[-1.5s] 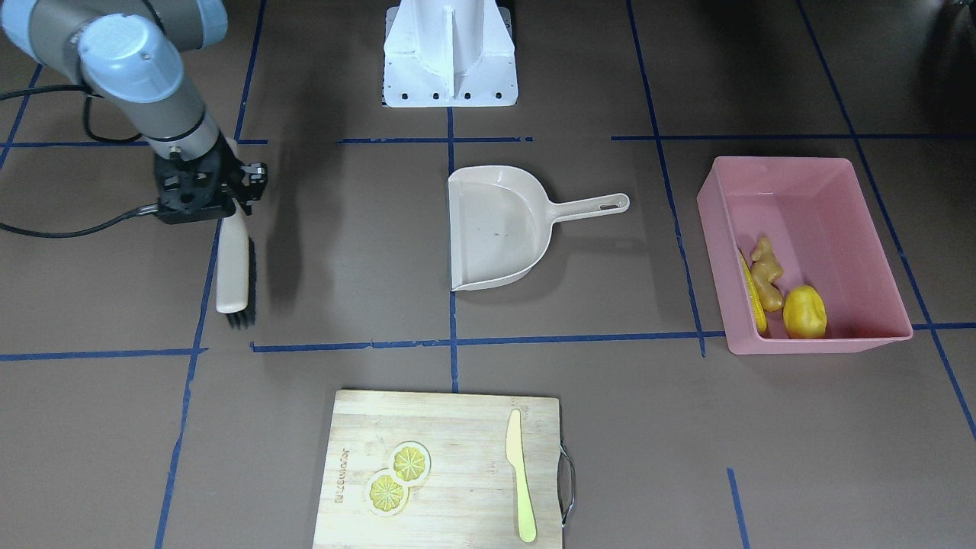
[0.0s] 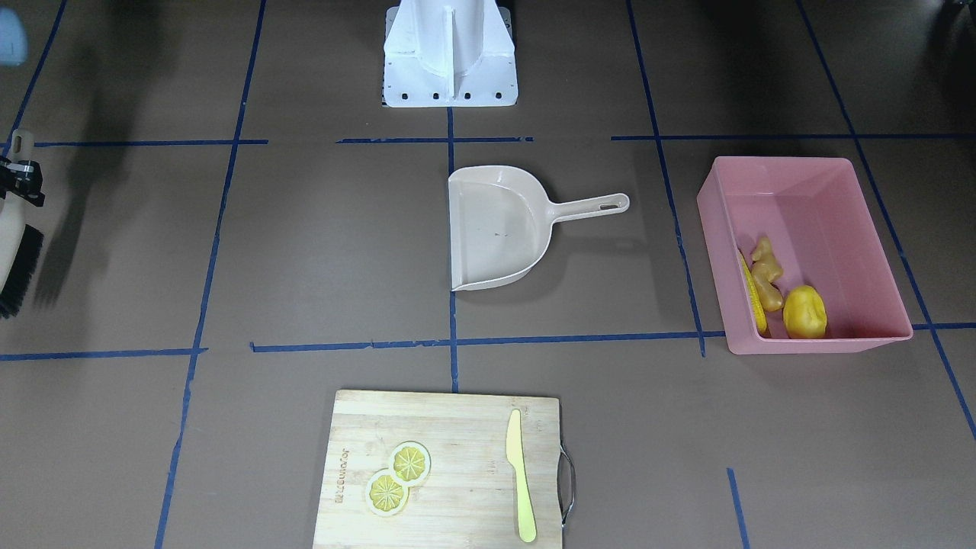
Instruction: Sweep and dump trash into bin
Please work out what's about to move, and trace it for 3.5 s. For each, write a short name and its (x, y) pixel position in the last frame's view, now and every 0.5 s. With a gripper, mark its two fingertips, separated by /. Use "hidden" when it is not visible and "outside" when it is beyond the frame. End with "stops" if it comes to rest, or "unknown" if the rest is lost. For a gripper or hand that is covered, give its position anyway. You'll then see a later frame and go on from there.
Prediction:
robot's right gripper: (46, 204)/(30, 204) (52, 214)/(36, 214) (59, 215)/(17, 216) outside outside outside outside outside

